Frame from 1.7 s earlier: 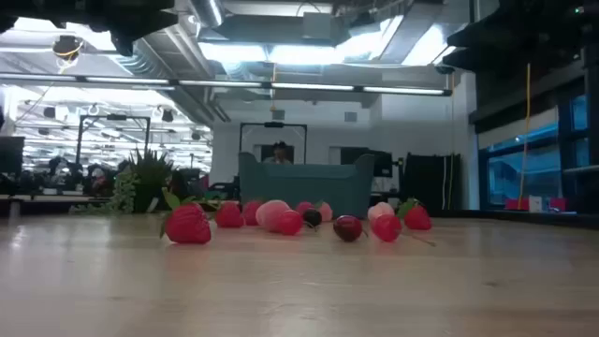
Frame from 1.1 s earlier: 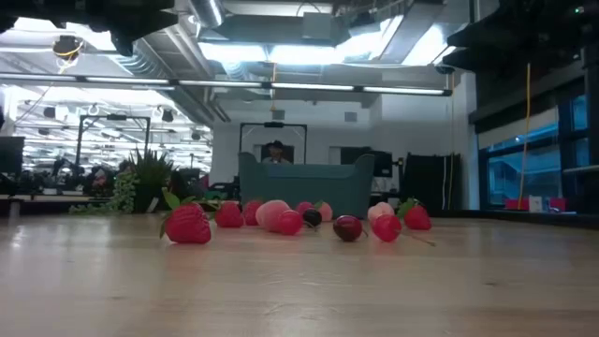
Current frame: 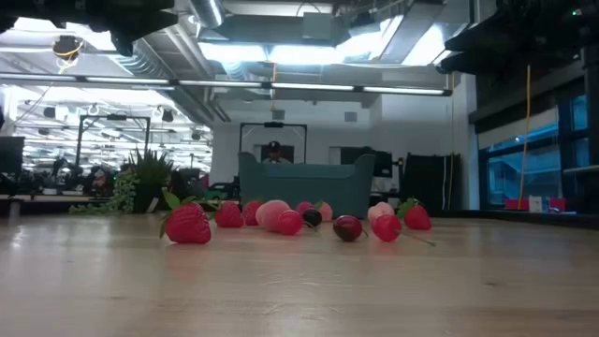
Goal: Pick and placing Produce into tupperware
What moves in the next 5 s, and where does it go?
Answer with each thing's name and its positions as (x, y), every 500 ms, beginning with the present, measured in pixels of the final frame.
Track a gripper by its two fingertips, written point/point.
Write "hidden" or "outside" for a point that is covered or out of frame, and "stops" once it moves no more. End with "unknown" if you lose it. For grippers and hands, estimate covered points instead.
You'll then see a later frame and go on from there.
robot's left gripper: (179, 19)/(175, 5) (179, 17)/(175, 4) (179, 15)/(175, 1) (179, 28)/(180, 9) (177, 11)/outside (178, 14)/outside (202, 19)/outside (211, 84)/(218, 72) (232, 86)/(241, 77) (228, 110)/(236, 100) (227, 112)/(234, 101)
robot's right gripper: (445, 47)/(441, 64) (444, 41)/(440, 59) (443, 28)/(439, 50) (434, 25)/(432, 44) outside/(428, 8) (414, 8)/(416, 31) (421, 77)/(423, 94) (420, 108)/(424, 123) (421, 130)/(424, 142) (417, 135)/(422, 147) (423, 178)/(426, 183)

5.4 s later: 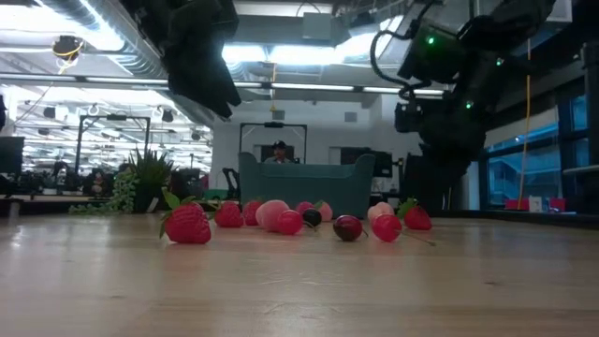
red strawberry: (416, 216) (416, 217) (403, 167) (390, 116) (371, 34) (356, 2) (338, 32) (315, 82) (303, 134) (304, 160) hidden
robot's left gripper: (229, 115)/(237, 104) (232, 113)/(241, 103) (233, 112)/(242, 102) (233, 113)/(242, 103) (233, 112)/(242, 103) (233, 112)/(241, 104) (221, 90)/(232, 85) stops
robot's right gripper: (418, 210)/(423, 210) (413, 232)/(419, 229) (413, 229)/(417, 228) (384, 130)/(383, 136) (371, 5)/(357, 13) outside (327, 43)/(326, 49) (306, 87)/(310, 92) (297, 152)/(303, 154) (296, 168)/(304, 170) (294, 150)/(305, 155)

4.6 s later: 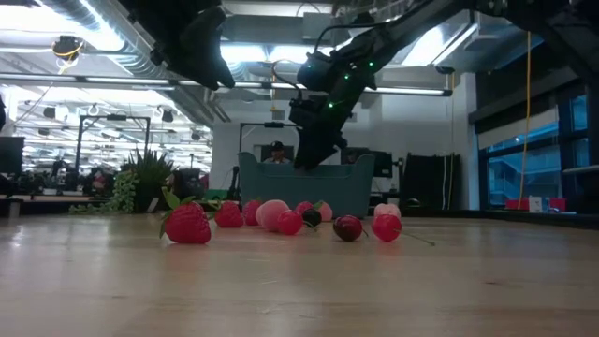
robot's left gripper: (218, 88)/(232, 86) (218, 88)/(232, 86) (219, 89)/(232, 86) (218, 90)/(232, 87) (218, 90)/(232, 87) (215, 91)/(227, 88) (214, 116)/(225, 109) (237, 116)/(245, 104) stops
robot's right gripper: (295, 168)/(305, 171) (296, 137)/(306, 143) (326, 61)/(328, 74) (387, 55)/(385, 71) (398, 83)/(392, 101) (405, 105)/(400, 123) (404, 104)/(399, 121) (408, 105)/(402, 125) (409, 176)/(411, 186) (390, 207)/(394, 209) (380, 231)/(383, 226)

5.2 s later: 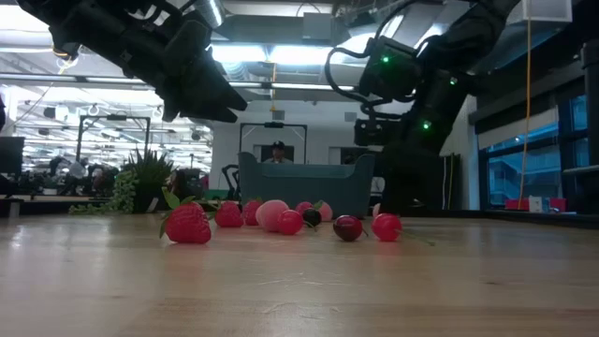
small pink peach: (387, 215) (373, 199) (378, 129) (391, 95) (411, 96) (417, 81) (414, 81) (413, 85) (406, 91) (391, 108) (386, 103)
robot's left gripper: (236, 119)/(245, 108) (236, 119)/(245, 108) (237, 119)/(245, 107) (238, 117)/(246, 104) (238, 116)/(247, 102) (238, 116)/(248, 102) (240, 114)/(249, 99) (242, 110)/(251, 95) stops
robot's right gripper: (379, 226)/(381, 223) (363, 206)/(364, 204) (354, 118)/(354, 118) (384, 101)/(383, 102) (402, 101)/(401, 103) (402, 75)/(402, 79) (401, 82)/(404, 85) (401, 85)/(404, 89) (391, 90)/(394, 93) (379, 113)/(383, 116) (371, 101)/(375, 103)

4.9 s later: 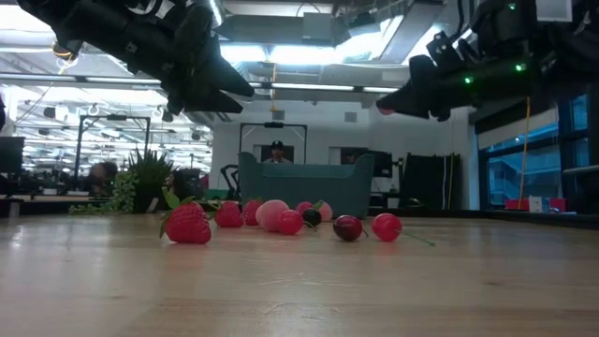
small pink peach: (388, 104) (378, 98) (371, 94) (370, 94) (368, 94) (356, 95) (335, 93) (328, 91) (329, 90) (305, 123) (290, 143)
robot's right gripper: (375, 104)/(379, 107) (366, 100)/(370, 102) (360, 93)/(364, 95) (358, 92)/(362, 94) (356, 93)/(359, 96) (347, 93)/(351, 96) (323, 102)/(327, 104) (318, 90)/(322, 92) (320, 93)/(324, 95) (290, 122)/(294, 123) (274, 168)/(279, 169)

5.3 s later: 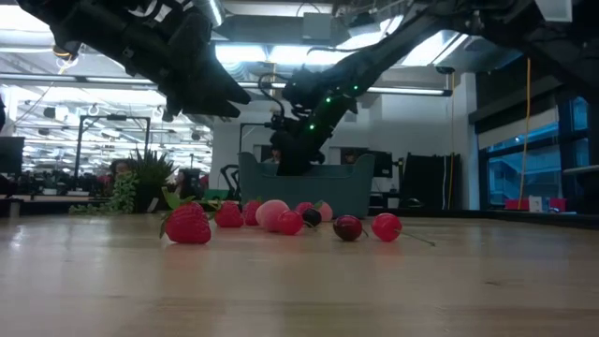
robot's left gripper: (239, 114)/(248, 101) (239, 114)/(248, 101) (239, 114)/(248, 102) (239, 115)/(247, 102) (239, 116)/(247, 103) (240, 113)/(249, 100) (242, 108)/(252, 94) (247, 104)/(256, 85) (270, 50)/(279, 25) (275, 72)/(284, 48) (287, 96)/(299, 69)
robot's right gripper: (275, 183)/(280, 184) (274, 186)/(279, 187) (267, 181)/(274, 182) (269, 163)/(277, 164) (294, 121)/(301, 122) (316, 105)/(323, 108) (338, 99)/(343, 104) (346, 97)/(350, 105) (350, 106)/(353, 116) stops

